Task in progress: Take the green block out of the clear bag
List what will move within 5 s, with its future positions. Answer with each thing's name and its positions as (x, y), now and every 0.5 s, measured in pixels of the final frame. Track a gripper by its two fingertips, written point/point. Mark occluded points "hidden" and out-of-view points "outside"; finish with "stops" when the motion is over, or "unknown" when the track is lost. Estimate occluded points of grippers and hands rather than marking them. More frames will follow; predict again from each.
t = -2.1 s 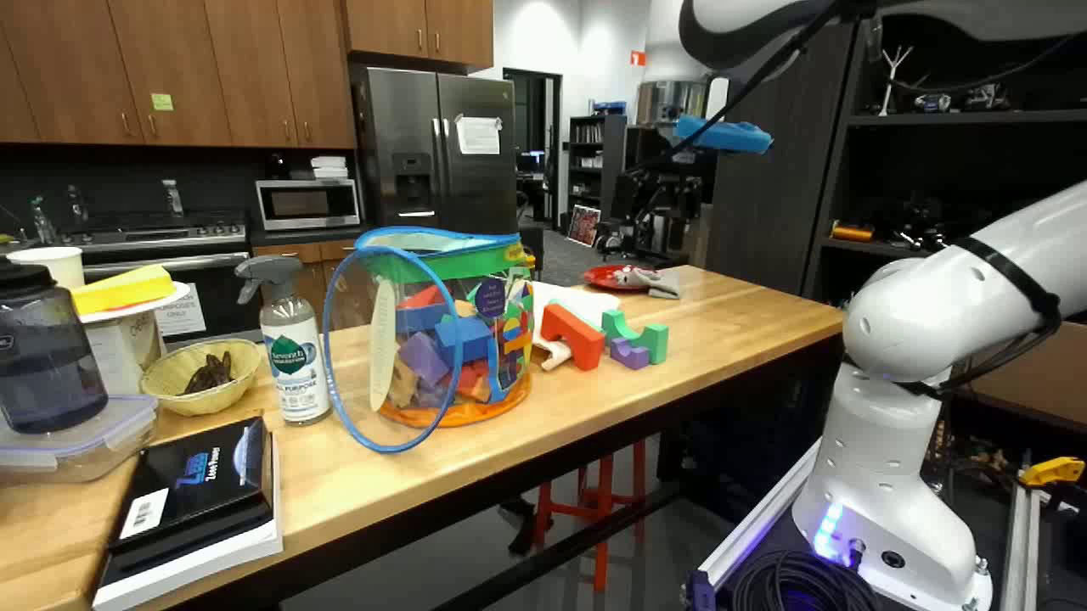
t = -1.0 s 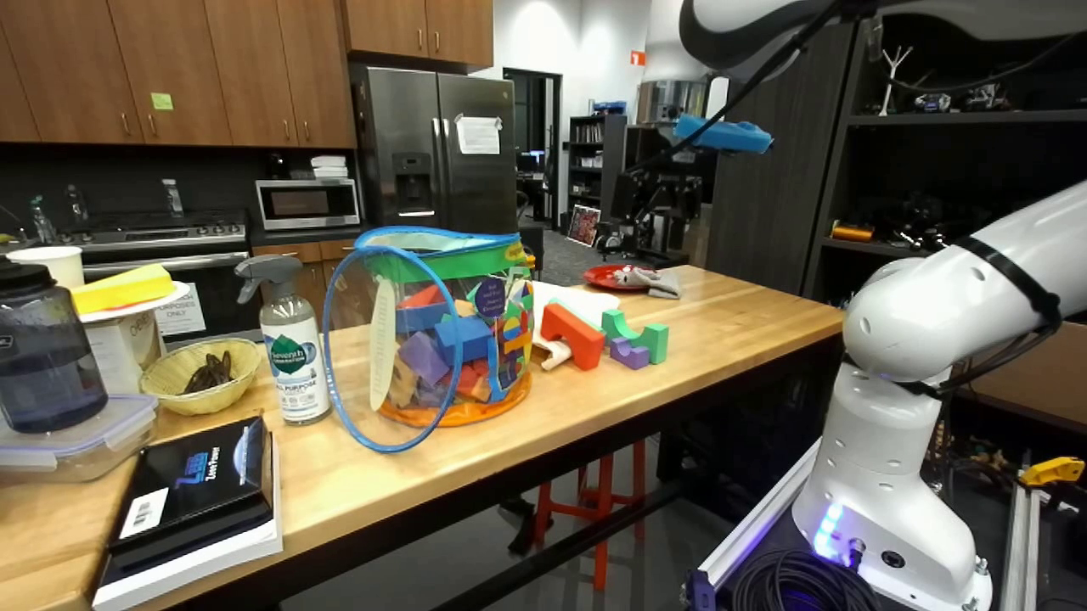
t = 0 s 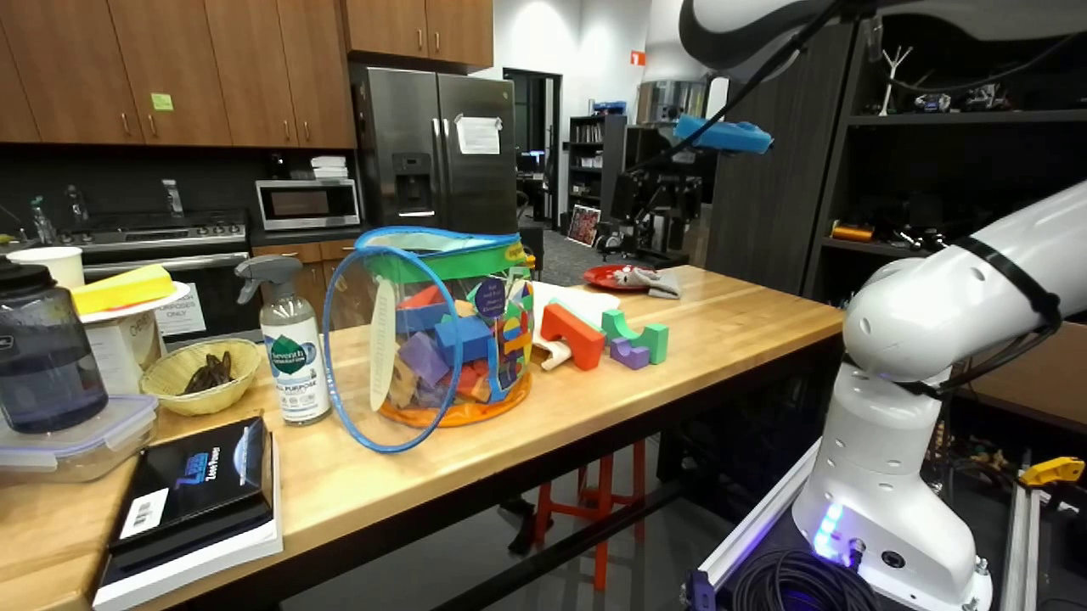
gripper: (671, 252)/(629, 255) (654, 249)/(612, 253) (617, 214)/(578, 217) (565, 190)/(530, 194) (506, 186)/(472, 189) (489, 188)/(456, 192) (489, 188)/(457, 192) (489, 191)/(456, 195) (477, 238)/(445, 246) (473, 276)/(445, 290) (483, 286)/(460, 306)

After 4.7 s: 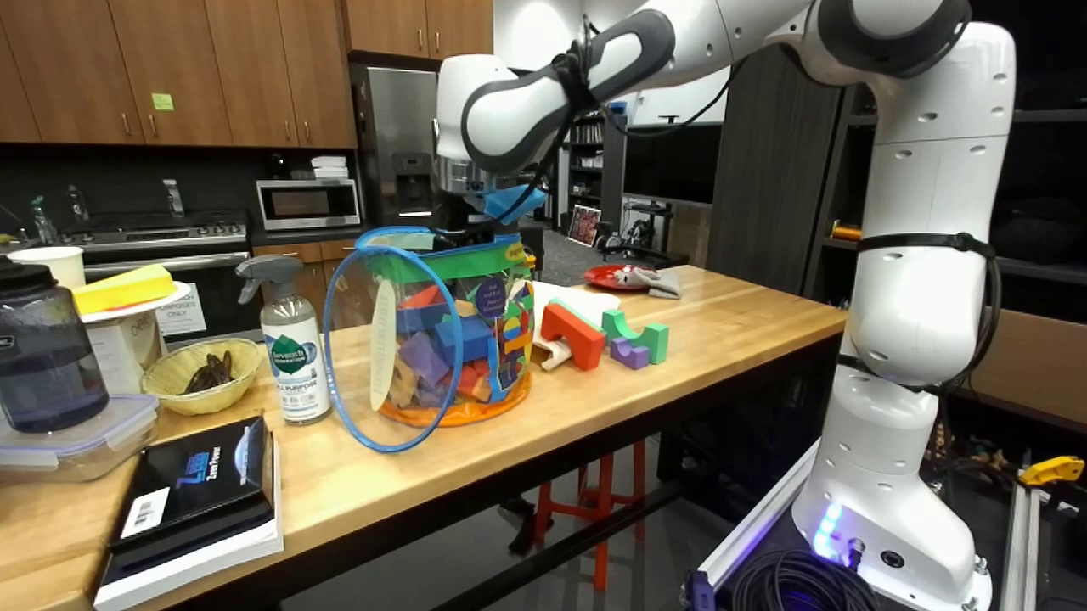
green arch block: hidden hidden hidden hidden hidden hidden hidden hidden (460, 202) (462, 156) (480, 146)
gripper: (477, 279)/(451, 297) (492, 293)/(471, 314) (501, 298)/(484, 320) (502, 303)/(491, 320) (501, 304)/(493, 317) (500, 303)/(492, 315) (492, 289)/(489, 295) (483, 248)/(479, 253) (466, 201)/(462, 205) (467, 154)/(462, 158) (479, 139)/(474, 142)

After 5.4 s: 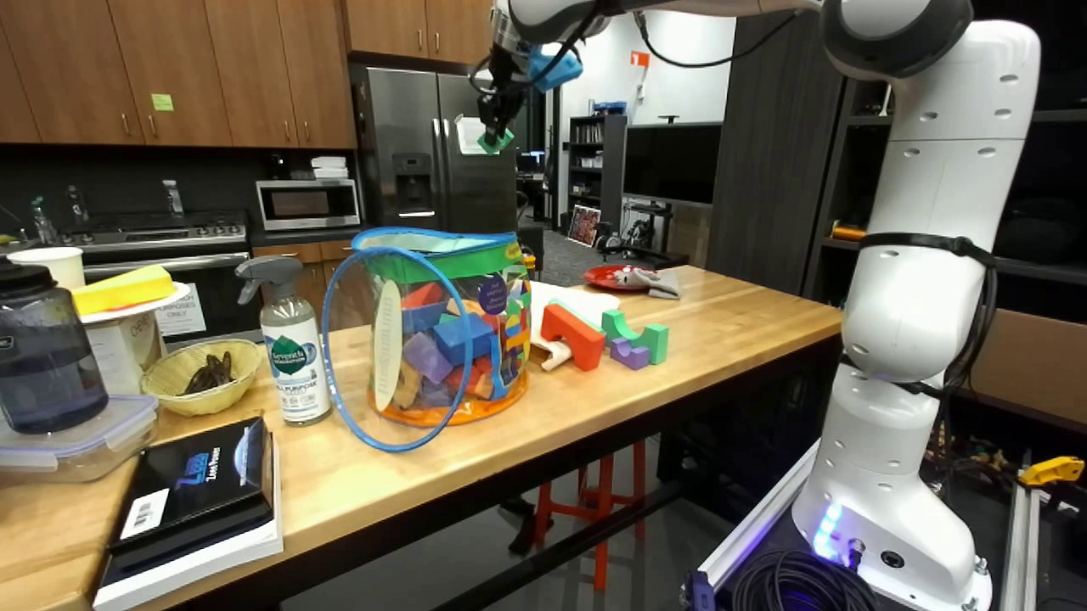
green arch block: (496, 141) (528, 154) (550, 174) (559, 186) (562, 190) (562, 186) (568, 192) (577, 208) (585, 224) (592, 239) (595, 252)
gripper: (496, 141)/(490, 144) (529, 153)/(523, 156) (552, 174)/(546, 177) (562, 190)/(556, 193) (562, 191)/(555, 193) (561, 184)/(554, 187) (567, 193)/(560, 196) (579, 211)/(574, 214) (588, 220)/(583, 223) (595, 238)/(590, 241) (596, 253)/(591, 256)

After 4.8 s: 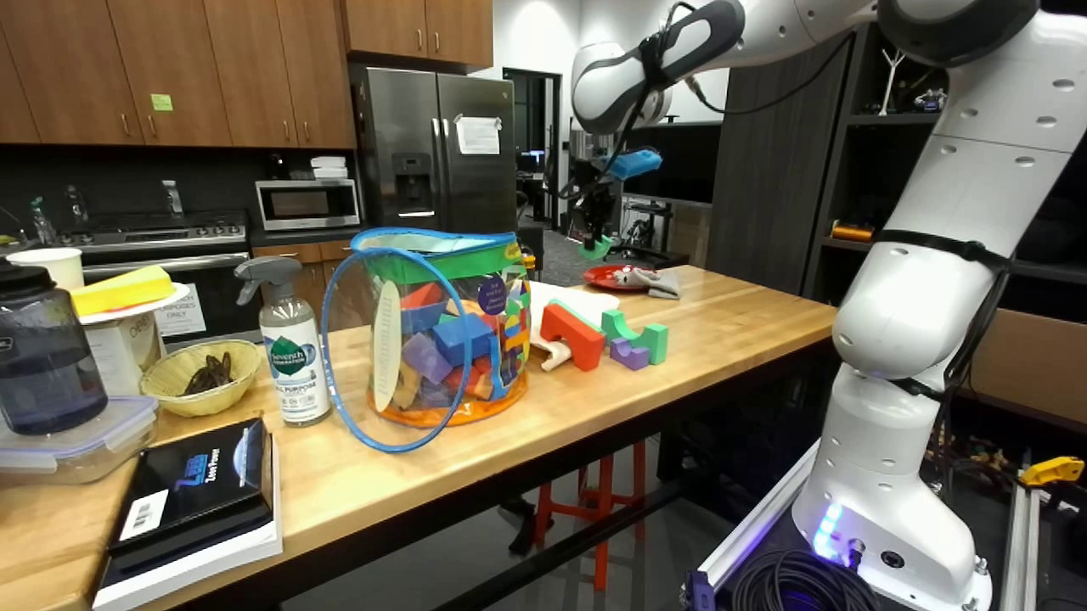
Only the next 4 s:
green arch block: (594, 248) (595, 259) (596, 268) (595, 264) (593, 262) (593, 284) (594, 321) stops
gripper: (596, 247)/(590, 250) (596, 261)/(590, 264) (595, 270)/(589, 274) (593, 268)/(587, 272) (592, 259)/(586, 264) stops

